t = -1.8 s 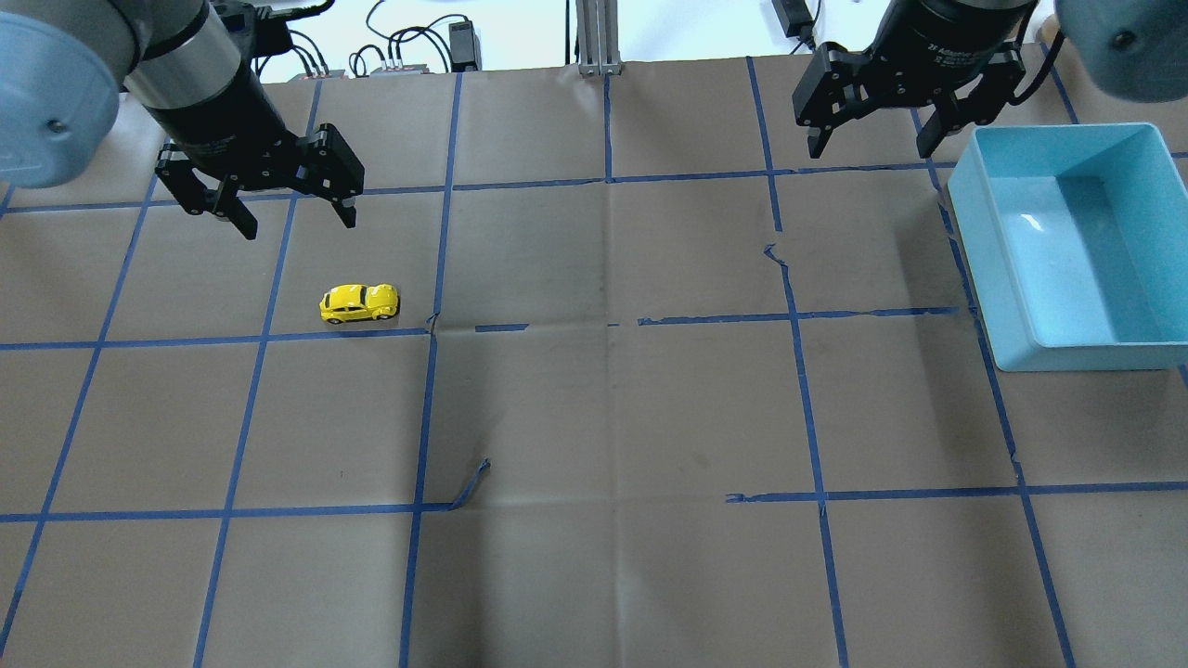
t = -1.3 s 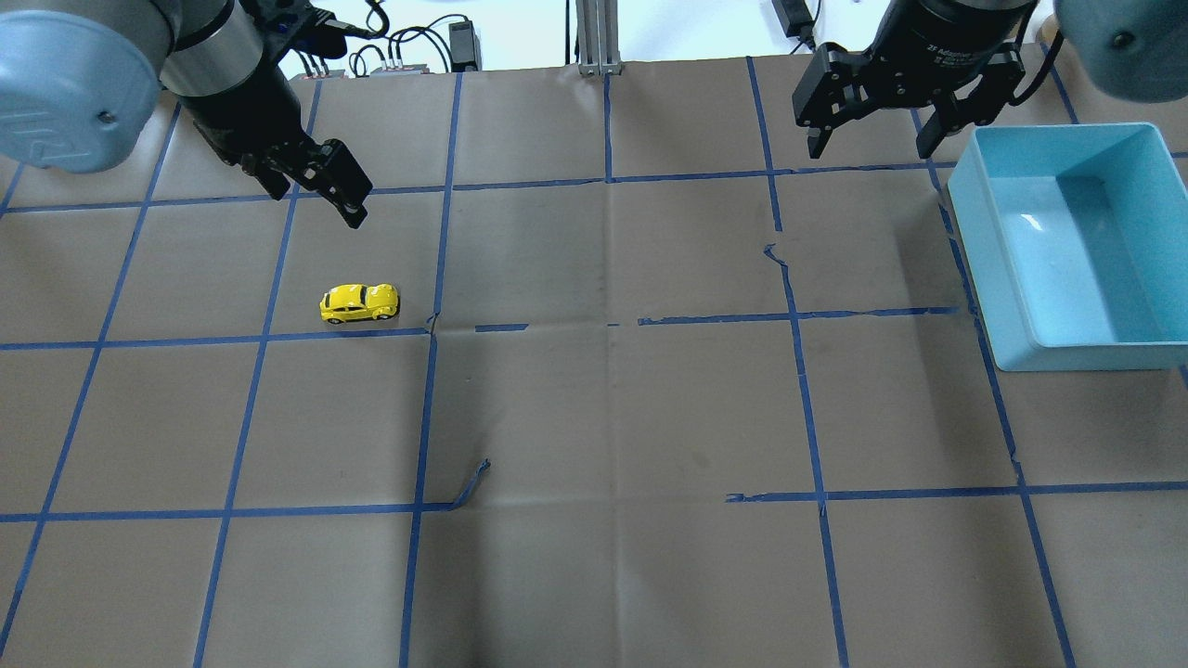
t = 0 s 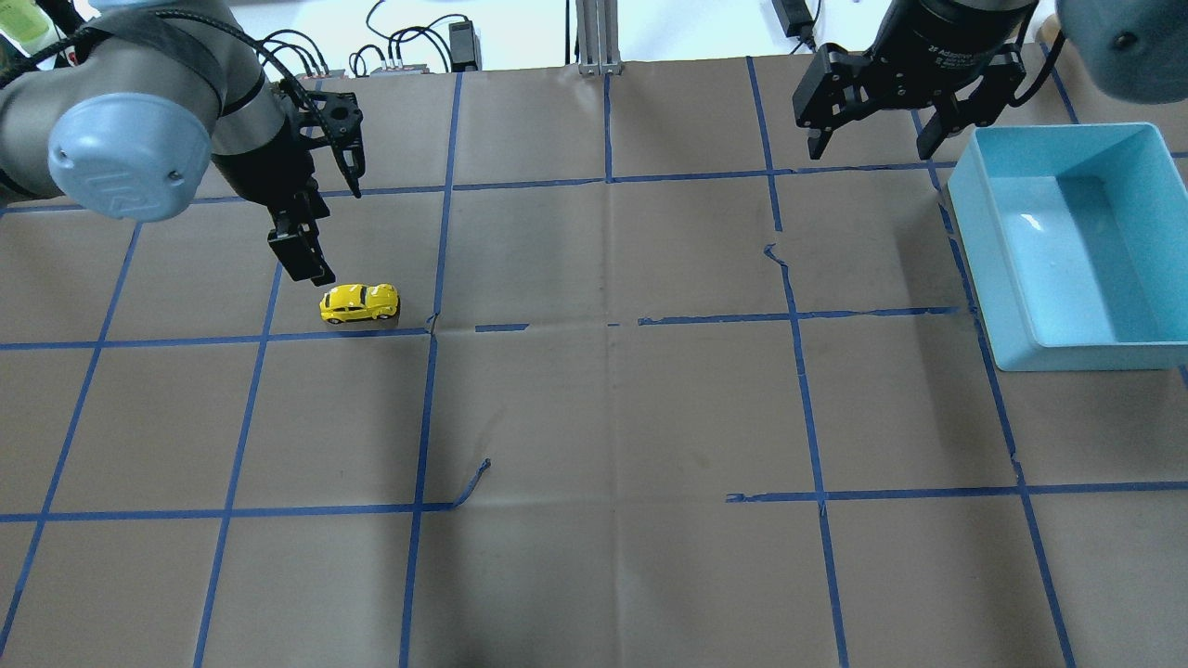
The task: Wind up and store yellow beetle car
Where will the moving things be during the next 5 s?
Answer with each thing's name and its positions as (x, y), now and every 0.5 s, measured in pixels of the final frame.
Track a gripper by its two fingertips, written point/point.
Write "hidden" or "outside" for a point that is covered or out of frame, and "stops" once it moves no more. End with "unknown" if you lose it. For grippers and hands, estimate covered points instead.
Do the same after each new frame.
yellow toy beetle car: (360, 302) (360, 302) (360, 302) (360, 302) (360, 302) (360, 302) (359, 305) (347, 302) (340, 283) (378, 267) (404, 274)
robot's left gripper: (325, 222)/(330, 283) (349, 232)/(344, 293) (347, 247)/(339, 302) (355, 259)/(346, 307) (363, 273)/(355, 315) (365, 280)/(357, 320) (363, 288)/(357, 317) (348, 287)/(343, 309) (339, 264)/(334, 287) (384, 251)/(380, 274) (413, 259)/(410, 282)

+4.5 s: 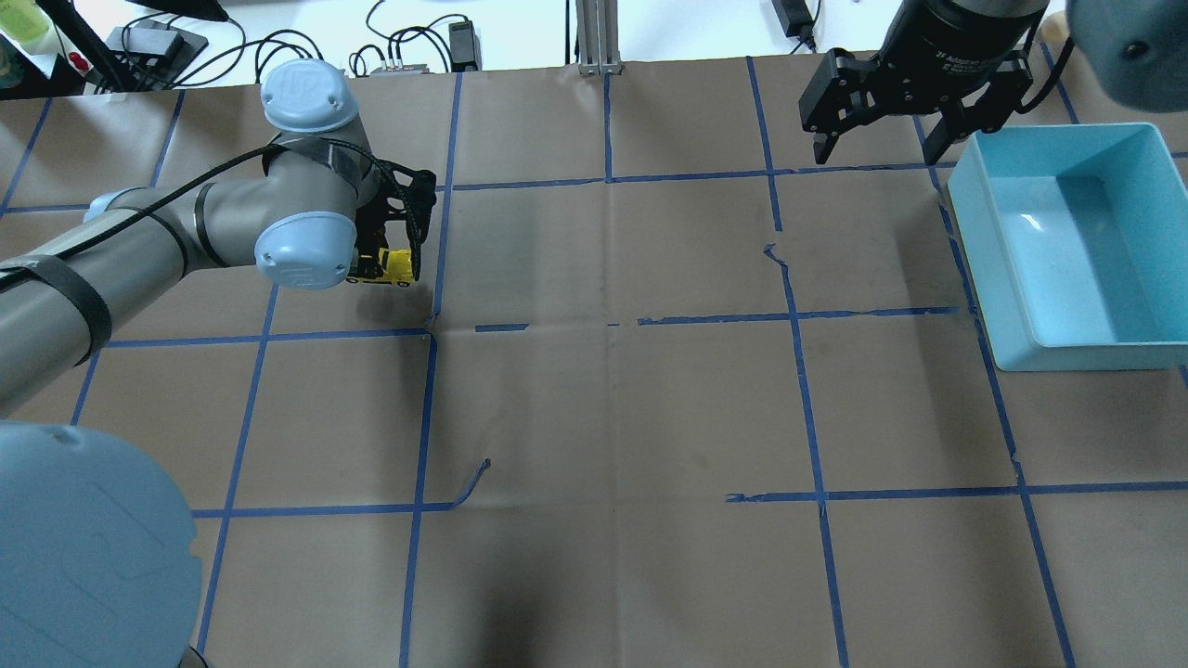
yellow toy beetle car: (377, 267) (403, 274) (409, 278) (395, 282) (375, 282) (355, 284) (332, 286) (322, 287) (397, 285) (612, 280) (868, 269)
robot's left gripper: (383, 251)/(379, 274) (412, 259)/(410, 282) (412, 263)/(410, 285) (398, 268)/(395, 290) (381, 268)/(378, 290) (362, 270)/(358, 292) (336, 273)/(331, 295) (318, 273)/(313, 298) (298, 237)/(292, 273) (285, 226)/(278, 264) (287, 229)/(284, 269)

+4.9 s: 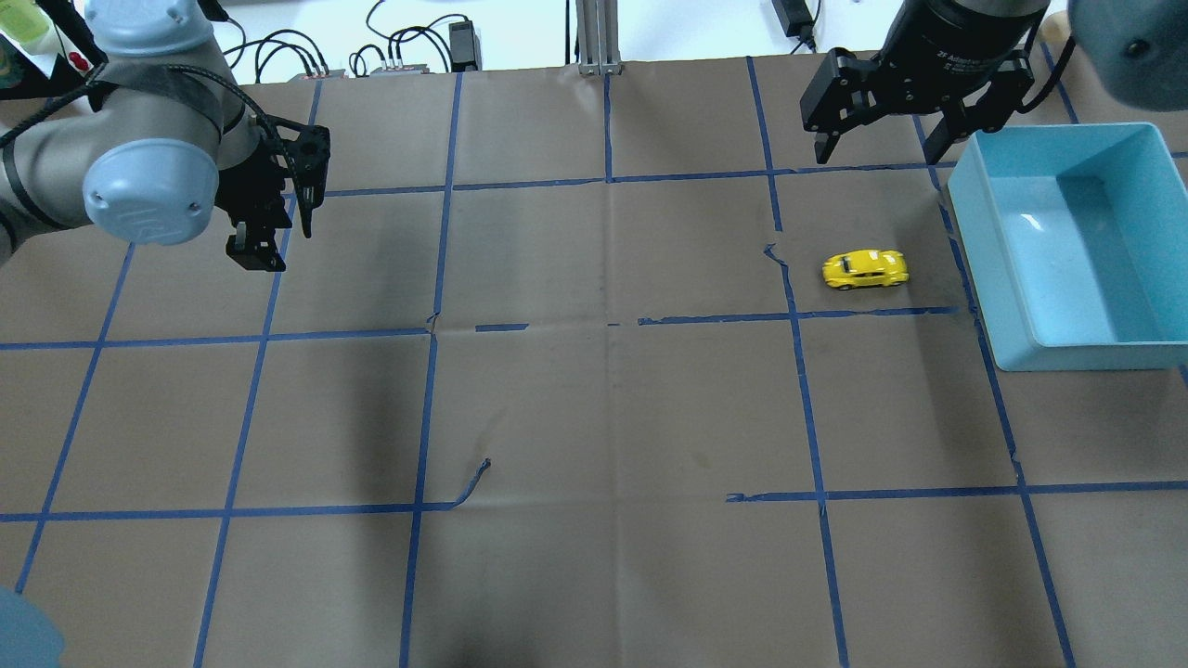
yellow toy beetle car: (865, 269) (881, 267) (898, 265) (914, 264) (915, 263) (915, 263) (915, 263) (915, 263) (915, 263) (915, 263) (922, 250)
robot's left gripper: (286, 231)/(281, 270) (301, 219)/(314, 259) (310, 204)/(343, 235) (290, 201)/(342, 216) (304, 220)/(361, 222) (310, 229)/(381, 224) (297, 221)/(384, 212) (297, 224)/(384, 216) stops
robot's right gripper: (824, 155)/(924, 156) (824, 155)/(924, 156) (828, 167)/(922, 151) (868, 202)/(931, 149) (916, 221)/(938, 160) (948, 224)/(938, 164) (956, 248)/(935, 192) (940, 274)/(918, 219) (933, 282)/(912, 228) (927, 283)/(910, 241) (924, 270)/(915, 244)

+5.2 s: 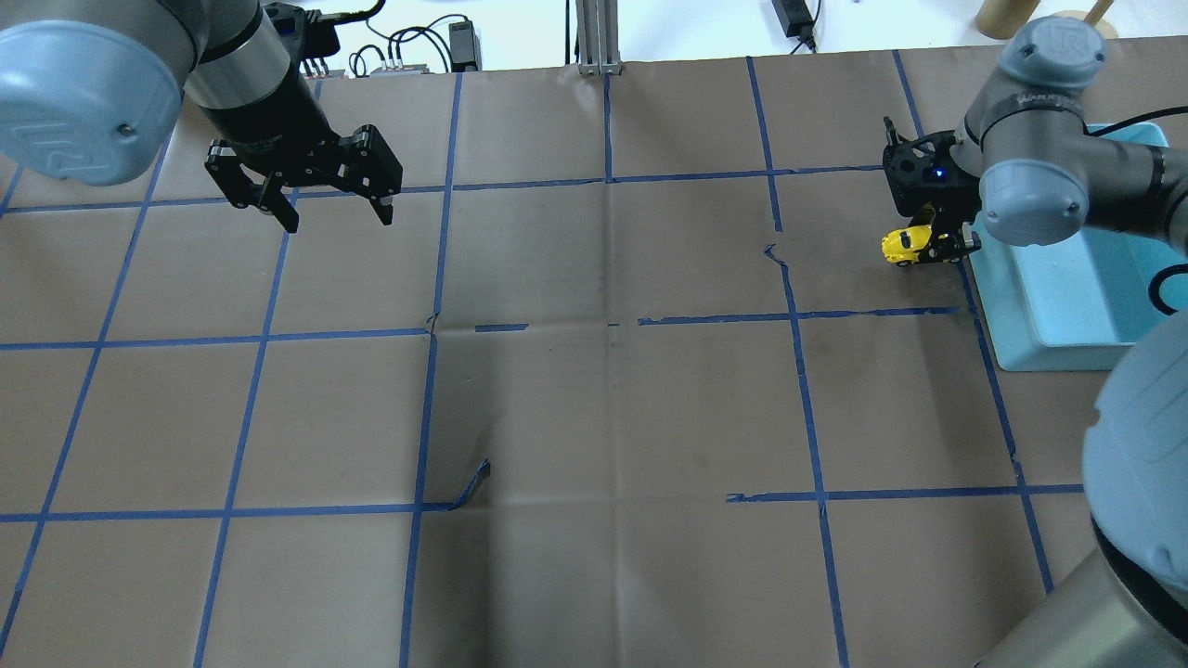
yellow toy beetle car: (924, 245) (946, 181) (1010, 141) (1070, 196) (1101, 245) (1088, 266) (1075, 277) stops
robot's right gripper: (926, 254)/(918, 227) (941, 181)/(938, 152) (1005, 143)/(1018, 116) (1068, 178)/(1101, 167) (1090, 236)/(1124, 234) (1073, 255)/(1105, 254) (1065, 252)/(1125, 250) (1078, 206)/(1152, 202) (988, 135)/(1081, 127) (828, 128)/(926, 120) (812, 168)/(912, 163)

